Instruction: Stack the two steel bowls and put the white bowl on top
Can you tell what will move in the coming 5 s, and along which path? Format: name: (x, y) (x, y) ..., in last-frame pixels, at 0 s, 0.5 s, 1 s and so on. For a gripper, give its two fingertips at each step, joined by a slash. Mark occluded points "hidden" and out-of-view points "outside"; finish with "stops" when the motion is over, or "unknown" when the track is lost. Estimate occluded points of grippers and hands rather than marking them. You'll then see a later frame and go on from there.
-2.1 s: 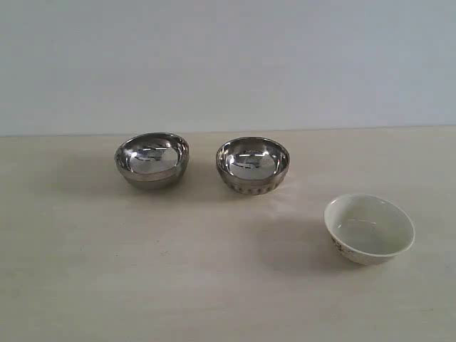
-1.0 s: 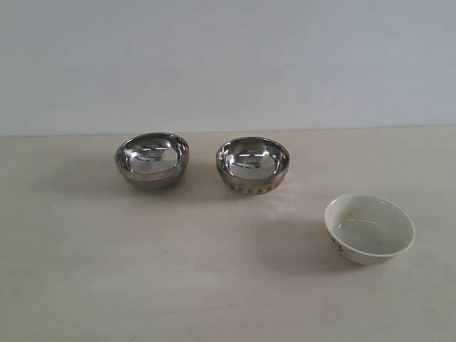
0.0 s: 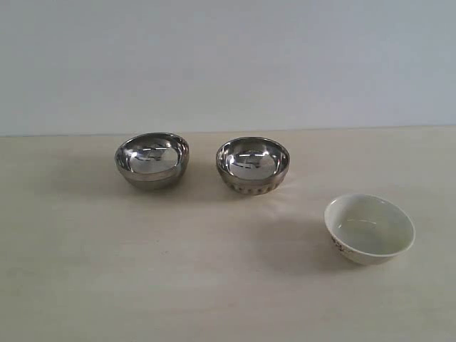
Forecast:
plain steel bowl: (152, 161) (152, 161) (152, 161) (152, 161) (152, 161) (152, 161) (152, 161) (153, 162) (169, 168) (175, 180) (171, 182)
robot's right gripper: outside outside (345, 70)/(346, 70) (195, 106)/(213, 107) (141, 164)/(166, 142) (136, 175)/(161, 154) (124, 171)/(151, 152) (125, 194)/(153, 178) (140, 191)/(142, 190) (146, 190)/(147, 190) (140, 197)/(140, 197)

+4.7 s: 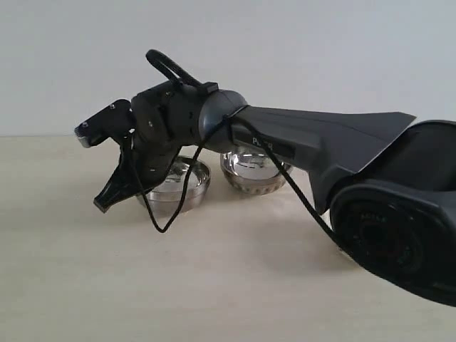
plain steel bowl: (172, 185) (170, 181) (162, 179) (184, 206) (230, 238) (231, 239) (232, 240) stops
robot's right gripper: (134, 190)/(134, 190) (133, 193)/(133, 193) (112, 181)/(112, 181) (116, 205)/(116, 205) (175, 248)/(175, 248) (214, 247)/(214, 247) (198, 276)/(199, 275) (182, 281)/(200, 265) (193, 244)/(218, 222) (293, 169)/(324, 158) (359, 150)/(394, 145)

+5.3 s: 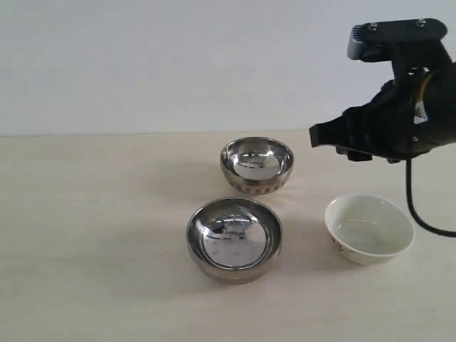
steel bowl with dimpled base: (256, 165) (256, 165) (256, 165) (255, 167) (258, 136) (268, 101) (254, 120) (239, 163) (237, 203) (229, 219) (229, 228)
robot's right gripper: (336, 145)/(369, 141) (279, 141)/(305, 139) (281, 154)/(304, 156) (278, 172)/(287, 173) (285, 137)/(286, 137) (312, 72)/(313, 72) (291, 101)/(293, 101) (277, 172)/(278, 172) (268, 192)/(269, 192) (259, 206)/(261, 206) (257, 210)/(265, 209)

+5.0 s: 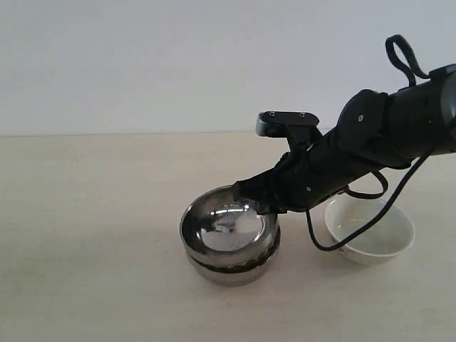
plain steel bowl: (232, 242) (228, 244) (227, 245) (225, 246) (223, 247) stops
steel bowl with dimpled base: (229, 228) (228, 232) (226, 230) (225, 231) (224, 235) stops
robot's right gripper: (257, 210)/(265, 209) (251, 210)/(270, 208) (260, 211)/(261, 211) (250, 216)/(271, 215) (261, 202)/(261, 202) (263, 215)/(263, 215) (262, 211)/(262, 211) (217, 243)/(217, 243) (210, 252)/(210, 252) (206, 249)/(206, 249) (310, 178)/(312, 178)

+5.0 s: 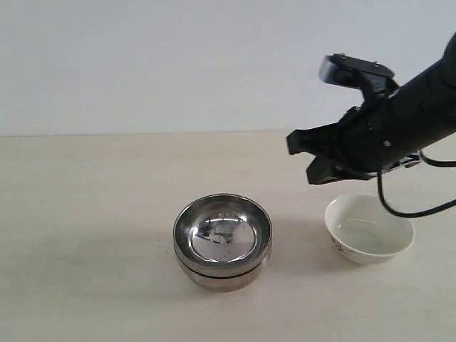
white ceramic bowl: (369, 229) (369, 229) (367, 229) (359, 219) (329, 188) (271, 172) (228, 199) (220, 212) (221, 212) (244, 210) (234, 203)
robot's right gripper: (310, 178)/(312, 178) (365, 188)/(398, 189) (387, 221)/(418, 224) (391, 236)/(392, 236) (370, 192)/(370, 193) (296, 178)/(296, 178) (254, 206)/(254, 206) (253, 218)/(253, 218) (253, 214)/(253, 214) (276, 213)/(277, 213) (270, 208)/(270, 208)

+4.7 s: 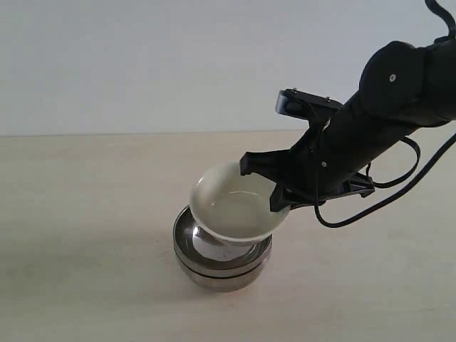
white ceramic bowl: (239, 203) (231, 202) (224, 205) (225, 222) (226, 231) stops
robot's right gripper: (273, 208)/(273, 208) (269, 206)/(269, 206) (257, 215)/(257, 215) (255, 221)/(257, 222) (238, 217)/(266, 223) (248, 180)/(277, 182) (285, 181)/(313, 180) (299, 189)/(299, 188) (361, 200)/(361, 200) (417, 182)/(418, 182) (421, 179)/(421, 179)

